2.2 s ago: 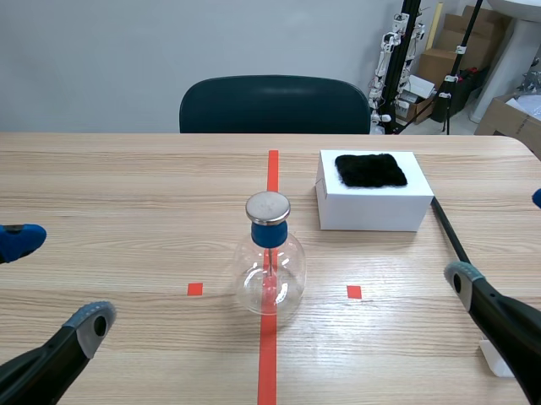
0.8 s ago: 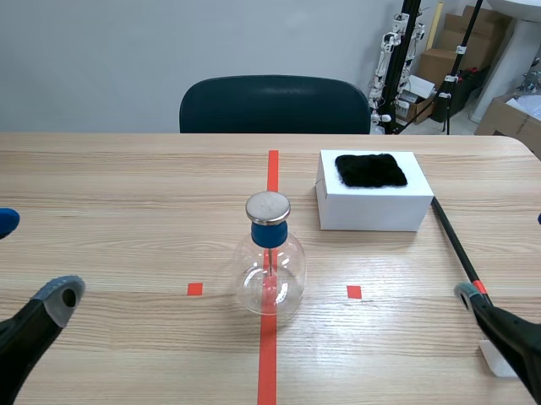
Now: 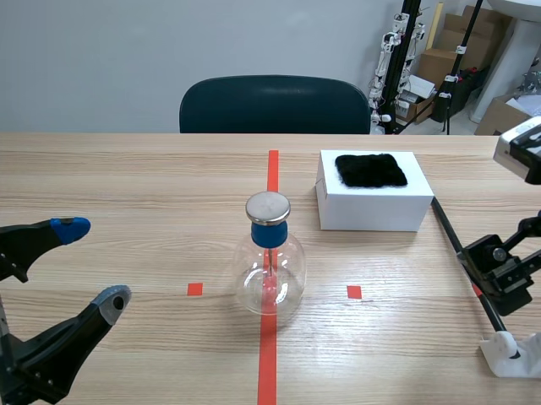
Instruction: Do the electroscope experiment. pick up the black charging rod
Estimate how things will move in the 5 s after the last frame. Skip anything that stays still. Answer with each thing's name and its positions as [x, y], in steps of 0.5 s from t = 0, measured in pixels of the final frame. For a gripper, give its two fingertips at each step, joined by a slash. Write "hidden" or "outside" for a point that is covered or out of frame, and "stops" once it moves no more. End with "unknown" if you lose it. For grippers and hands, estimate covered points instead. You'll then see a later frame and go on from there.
robot's left gripper: [89, 233]/[122, 290] [89, 241]/[116, 302] [95, 255]/[112, 325] [99, 261]/[117, 328] [106, 263]/[128, 327] [110, 268]/[130, 334] stops
robot's right gripper: [464, 270]/[537, 230] [452, 292]/[522, 274] [450, 284]/[522, 274] [440, 272]/[512, 268] [448, 281]/[522, 276] [439, 285]/[513, 282] [436, 293]/[509, 291] [440, 290]/[509, 291] [444, 295]/[513, 298] [452, 295]/[504, 297] [463, 292]/[495, 294]

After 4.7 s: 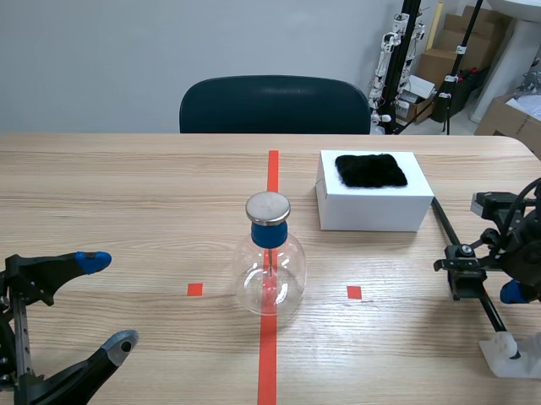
black charging rod: [474, 275] [474, 275] [476, 276] [479, 273] [491, 248] [503, 181] [479, 125] [446, 108] [405, 167] [384, 202] [375, 206]
robot's right gripper: [454, 295]/[499, 298] [467, 290]/[490, 291] [473, 294]/[486, 295] [475, 295]/[484, 295] [491, 269]/[500, 269] [535, 218]/outside outside outside outside outside outside

